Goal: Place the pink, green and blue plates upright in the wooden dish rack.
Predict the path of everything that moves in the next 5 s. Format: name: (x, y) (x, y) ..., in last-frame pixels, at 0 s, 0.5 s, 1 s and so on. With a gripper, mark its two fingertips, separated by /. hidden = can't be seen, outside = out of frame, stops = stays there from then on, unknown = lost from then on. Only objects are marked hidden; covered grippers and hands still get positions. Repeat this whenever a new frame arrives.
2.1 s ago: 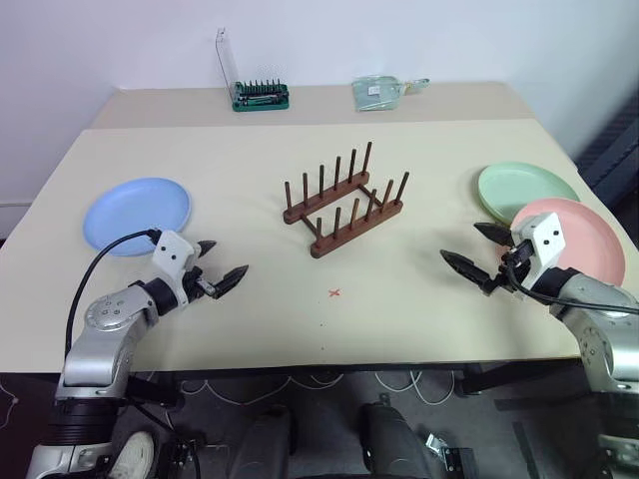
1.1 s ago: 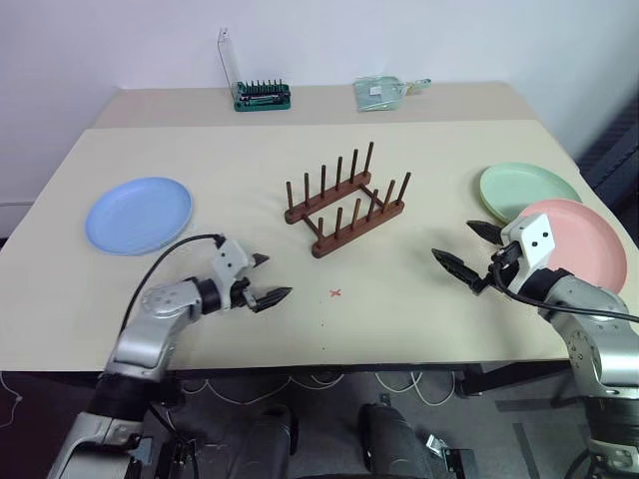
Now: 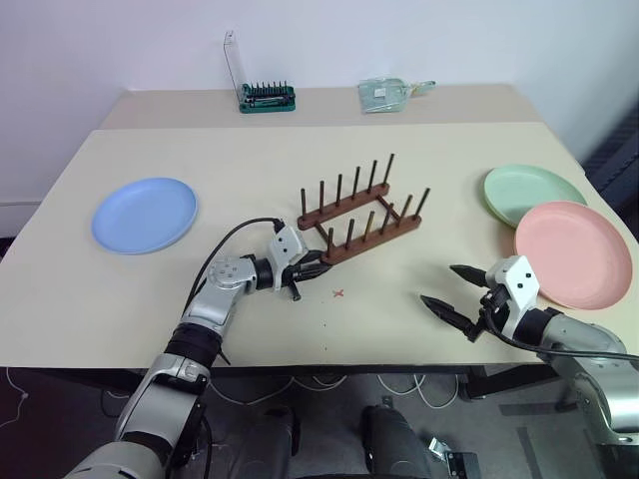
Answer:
wooden dish rack: (362, 214) (376, 226) (375, 220) (376, 212) stops
pink plate: (569, 251) (569, 251) (569, 251) (569, 251) (569, 251) (570, 251) (576, 249) (508, 76) (440, 127) (440, 137) (439, 152)
left gripper: (324, 252)/(332, 264) (317, 272)/(321, 280) (319, 269)/(320, 272) (334, 255)/(336, 258) (339, 257)/(340, 260) (386, 284)/(387, 287) (381, 280)/(382, 283) (369, 272)/(370, 275) (358, 267)/(359, 270) stops
right gripper: (449, 266)/(419, 295) (439, 274)/(421, 293) (422, 265)/(415, 272) (416, 246)/(411, 251) (462, 253)/(449, 267) (520, 279)/(502, 290) (532, 273)/(525, 280) (517, 113)/(493, 121) (454, 132)/(447, 134) (459, 136)/(452, 138) (476, 163)/(468, 168)

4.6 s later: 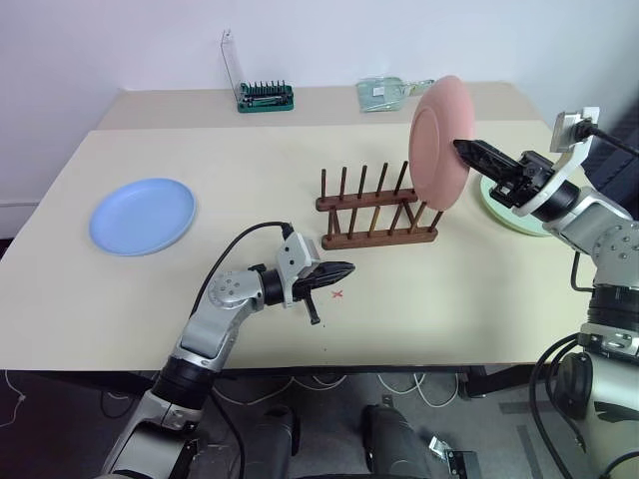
pink plate: (441, 143) (438, 154) (434, 165) (432, 172) (432, 172) (432, 172) (432, 172) (440, 172) (439, 172) (433, 173) (445, 175)
green plate: (532, 201) (530, 198) (528, 195) (538, 183) (517, 115) (406, 82) (383, 131) (385, 158) (385, 171) (384, 175) (395, 177)
left gripper: (353, 264)/(354, 267) (355, 265)/(356, 268) (357, 266)/(358, 269) (357, 266)/(358, 269) (357, 267)/(358, 270) (359, 268)/(360, 271) (355, 267)/(356, 270) (355, 267)/(356, 270) (345, 254)/(348, 259) (277, 193)/(300, 204) (126, 209)/(137, 219)
right gripper: (460, 140)/(453, 142) (479, 169)/(472, 175) (499, 199)/(490, 208) (517, 211)/(510, 221) (511, 143)/(500, 150) (431, 101)/(418, 107) (399, 138)/(390, 142) (400, 147)/(390, 150) (418, 125)/(397, 142) (418, 102)/(389, 150) (361, 147)/(343, 204)

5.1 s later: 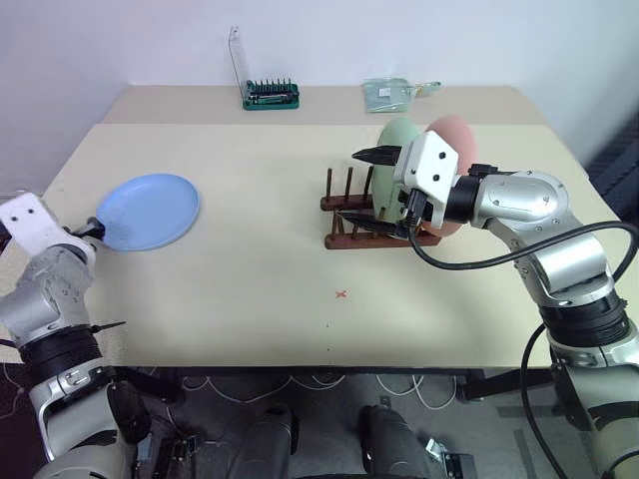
pink plate: (447, 176) (444, 175) (440, 174) stops
green plate: (397, 178) (395, 177) (391, 176) (386, 175) (384, 175) (384, 175) (381, 174) (396, 174) (405, 175) stops
blue plate: (147, 212) (163, 179) (223, 141) (295, 107) (290, 101) (282, 75) (319, 120) (328, 155) (335, 177) stops
left gripper: (102, 224)/(106, 233) (113, 190)/(117, 198) (167, 141)/(171, 148) (235, 91)/(237, 98) (148, 57)/(169, 39) (156, 132)/(188, 127) (261, 229)/(283, 252) (264, 229)/(286, 253) (270, 229)/(292, 255) (292, 236)/(312, 263) (313, 243)/(333, 273)
right gripper: (351, 156)/(335, 213) (351, 160)/(334, 217) (327, 152)/(316, 208) (296, 146)/(295, 190) (291, 161)/(293, 175) (292, 123)/(285, 131) (324, 132)/(315, 135) (331, 142)/(313, 144) (361, 138)/(340, 148) (412, 161)/(401, 176) (427, 215)/(426, 218)

